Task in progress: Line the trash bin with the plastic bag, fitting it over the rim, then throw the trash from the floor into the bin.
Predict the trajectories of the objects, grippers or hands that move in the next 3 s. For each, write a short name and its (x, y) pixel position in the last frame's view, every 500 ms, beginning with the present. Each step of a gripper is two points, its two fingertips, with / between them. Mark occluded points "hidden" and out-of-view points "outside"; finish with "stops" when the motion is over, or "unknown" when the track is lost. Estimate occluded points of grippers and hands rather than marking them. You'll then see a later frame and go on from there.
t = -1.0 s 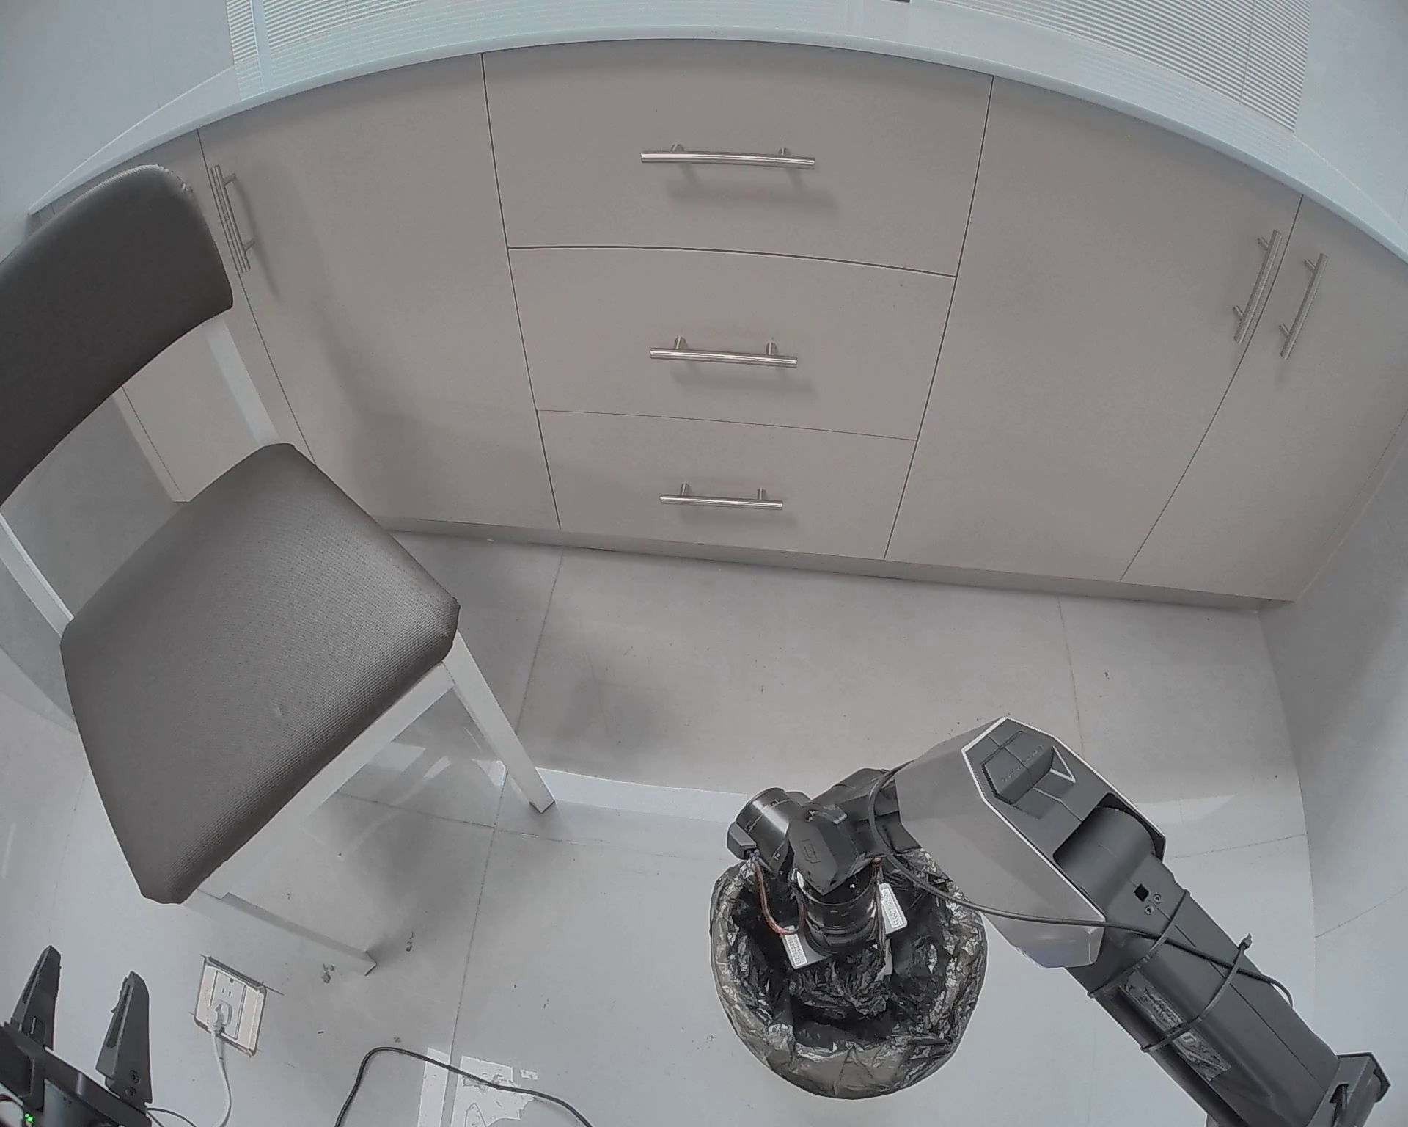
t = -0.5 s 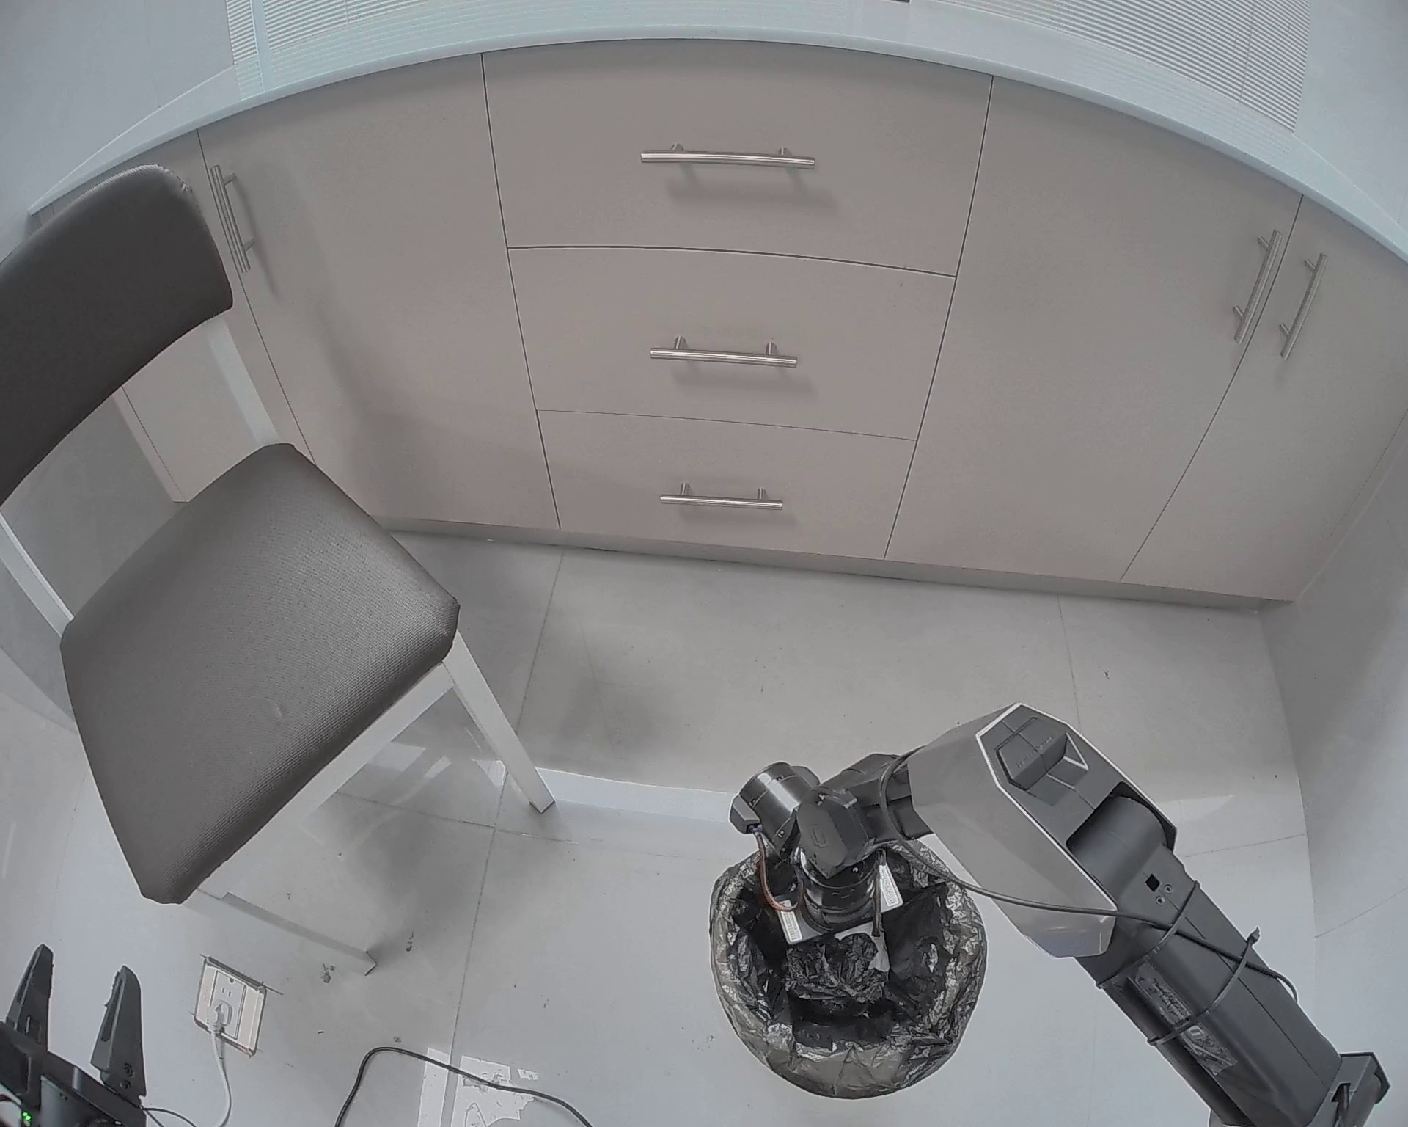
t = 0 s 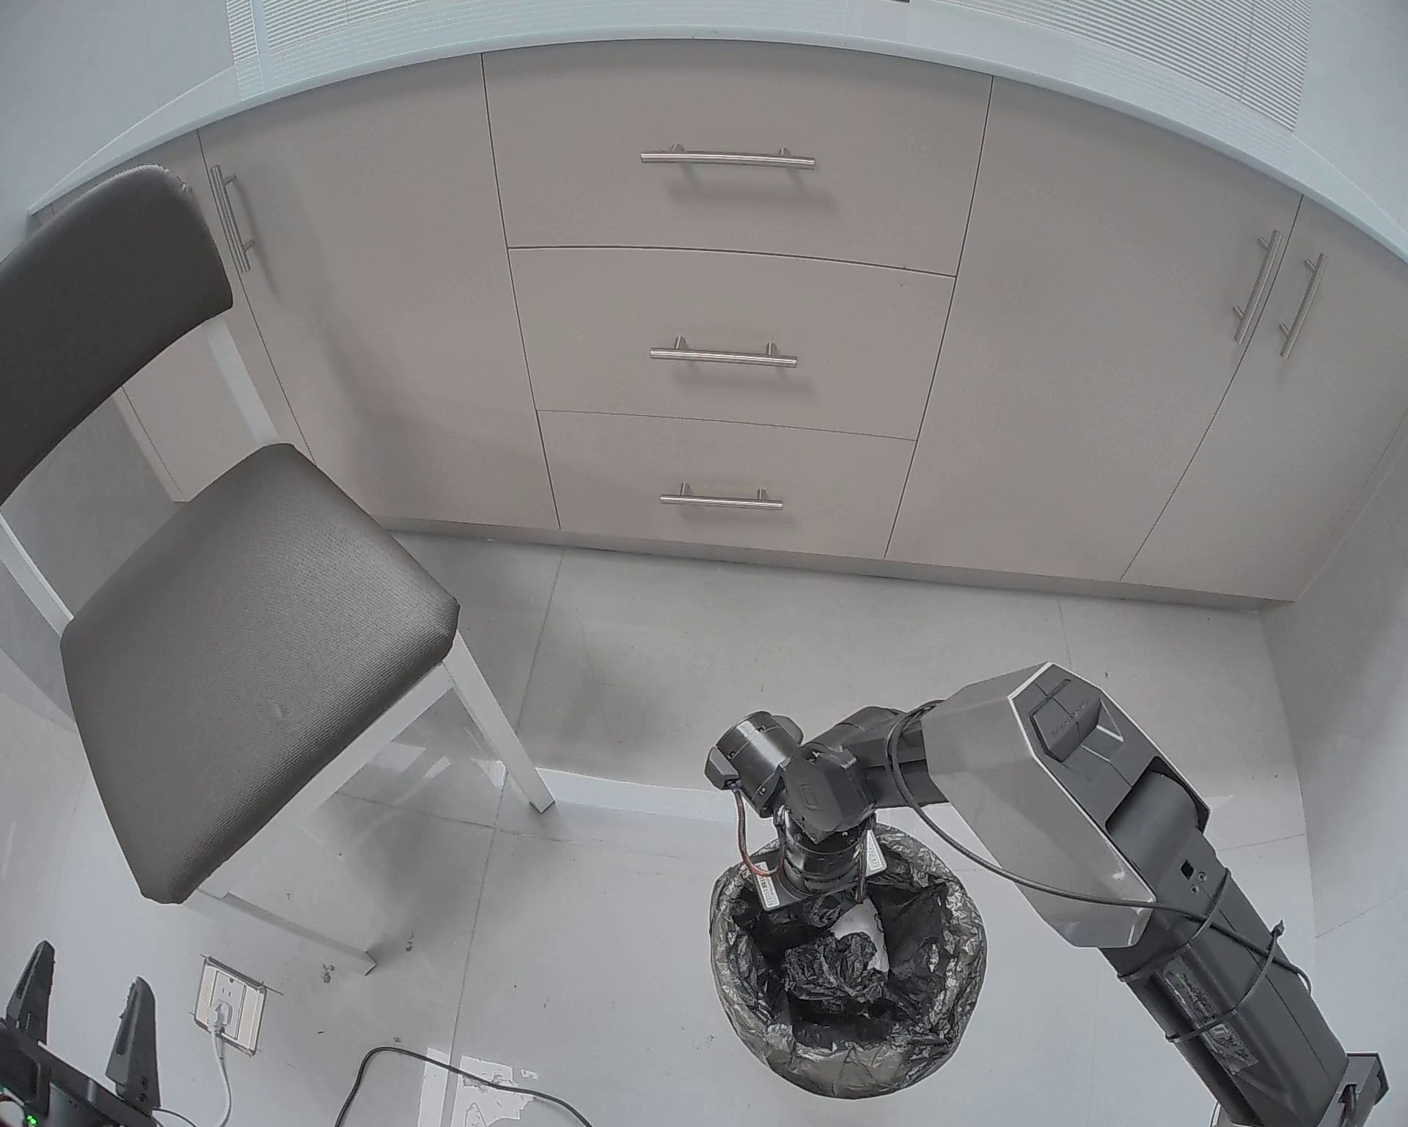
robot's right gripper: (810, 888)/(814, 886) (833, 881)/(837, 879) (1060, 819)/(1065, 816) (1326, 655)/(1330, 653) outside stops

